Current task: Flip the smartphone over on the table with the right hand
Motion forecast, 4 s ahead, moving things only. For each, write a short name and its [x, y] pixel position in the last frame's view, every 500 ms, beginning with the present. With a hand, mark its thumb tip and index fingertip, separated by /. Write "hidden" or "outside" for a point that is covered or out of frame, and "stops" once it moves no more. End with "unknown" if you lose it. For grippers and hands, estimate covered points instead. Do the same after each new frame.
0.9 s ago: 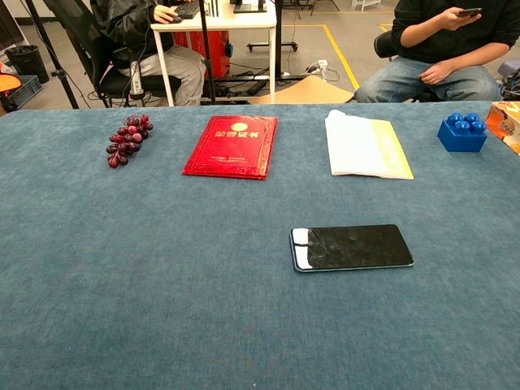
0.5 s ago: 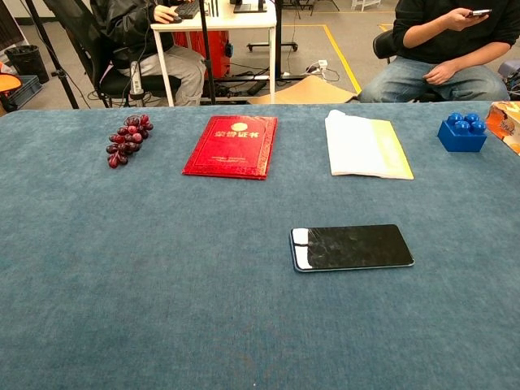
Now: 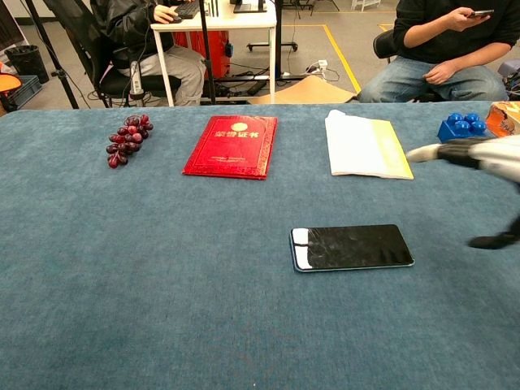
light blue smartphone: [351, 248] [351, 248] [351, 247] [351, 241] [352, 241] [361, 261] [378, 253] [381, 222] [379, 229]
right robot hand: [470, 243]/[407, 157] [393, 262]/[335, 191] [350, 272]/[297, 215] [353, 265]/[305, 219] [353, 264]/[309, 223] [360, 279]/[318, 241] [378, 253]/[341, 229] [391, 196]/[361, 180] [395, 154]/[364, 131]
human hand of person in jeans on the left: [479, 18]/[490, 16] [472, 18]/[483, 18] [466, 21]/[479, 21] [467, 19]/[481, 22] [473, 15]/[487, 20] [473, 15]/[488, 20] [468, 14]/[483, 19] stops

